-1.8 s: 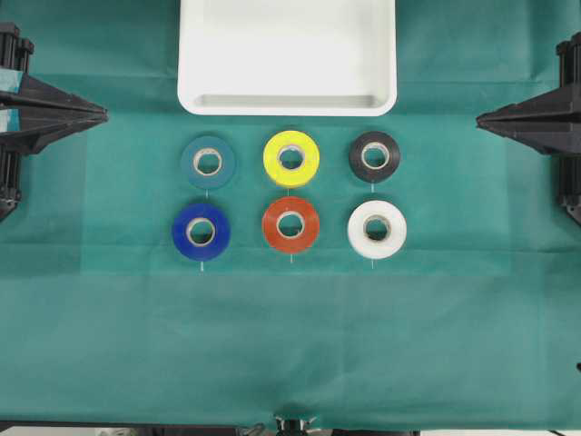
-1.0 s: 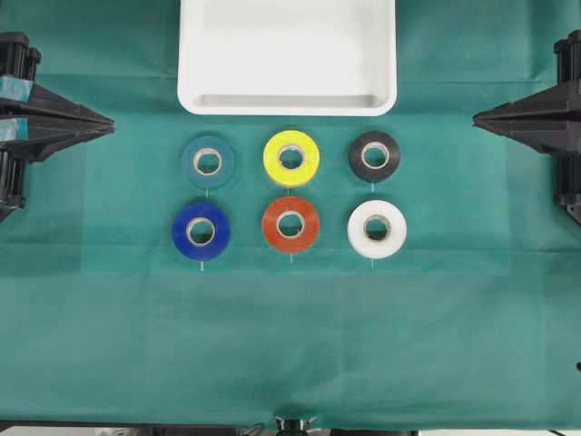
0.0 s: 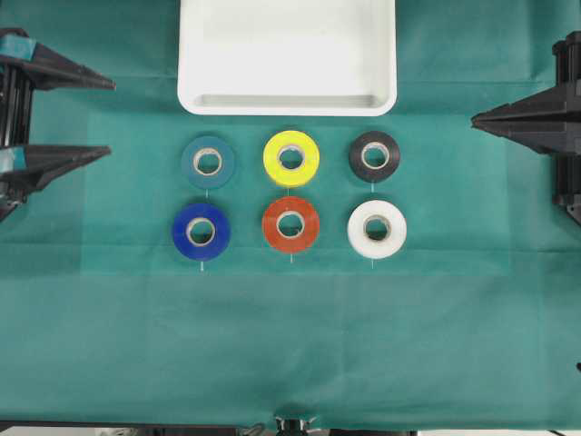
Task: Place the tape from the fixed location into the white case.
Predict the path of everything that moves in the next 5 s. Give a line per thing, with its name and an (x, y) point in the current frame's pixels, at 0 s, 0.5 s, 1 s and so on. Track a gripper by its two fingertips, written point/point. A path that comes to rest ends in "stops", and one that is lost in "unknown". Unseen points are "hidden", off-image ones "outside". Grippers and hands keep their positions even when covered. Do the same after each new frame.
left gripper: (115, 85)/(111, 151) (147, 69)/(147, 133) (198, 54)/(202, 117) (293, 49)/(299, 112) (295, 60)/(302, 126) (296, 71)/(305, 140) (296, 80)/(307, 150) (288, 78)/(302, 149) (284, 78)/(305, 146) (285, 78)/(316, 142) (286, 79)/(328, 138)
right gripper: (471, 118)/(471, 125) (471, 118)/(471, 125) (470, 118)/(471, 125) (470, 118)/(470, 126) (468, 120)/(469, 126) (467, 121)/(468, 127) (465, 122)/(465, 129) (459, 124)/(460, 131) (456, 125)/(456, 132) stops

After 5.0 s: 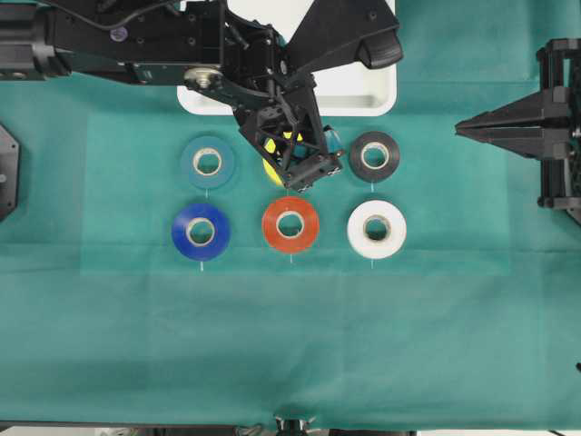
left gripper: (286, 79)/(328, 137) (284, 95)/(324, 151) (282, 110)/(321, 164) (280, 125)/(318, 177) (275, 129)/(312, 179) (273, 131)/(310, 180) (277, 135)/(304, 173) (279, 137)/(300, 168) (280, 137)/(302, 168) (282, 137)/(305, 169) (288, 123)/(312, 156)

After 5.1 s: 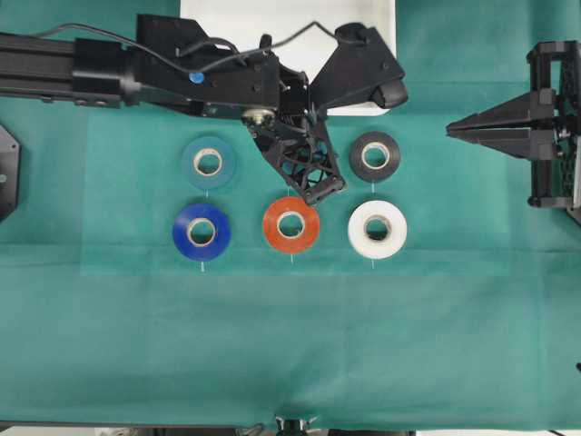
yellow tape roll: hidden (308, 120) (304, 112) (301, 104) (296, 87) (283, 38) (272, 0) (272, 0) (271, 0) (272, 1) (276, 8)
left gripper: (290, 120)/(314, 154) (296, 103)/(322, 139) (293, 95)/(320, 133) (290, 88)/(318, 127) (285, 74)/(313, 110) (272, 32)/(298, 54) (261, 0)/(287, 10) (260, 0)/(285, 6) (259, 0)/(284, 3) (260, 0)/(284, 3) (265, 0)/(289, 18)

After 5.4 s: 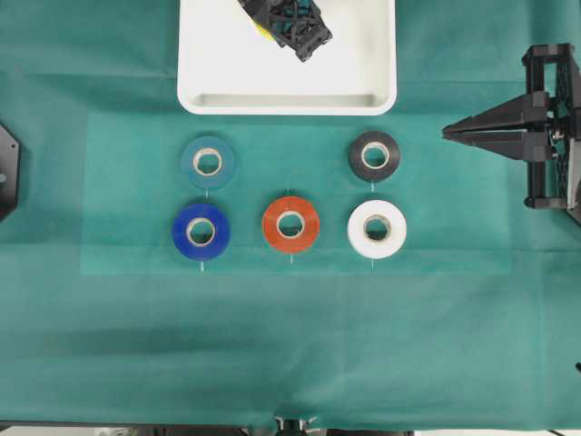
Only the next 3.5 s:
yellow tape roll: (280, 13) (278, 19) (274, 30) (274, 33) (273, 35) stops
left gripper: (269, 0)/(292, 29) (267, 3)/(290, 35) (263, 15)/(285, 45) (261, 14)/(287, 51) (258, 14)/(289, 56) (255, 14)/(291, 62) (258, 6)/(295, 56) (261, 1)/(298, 51)

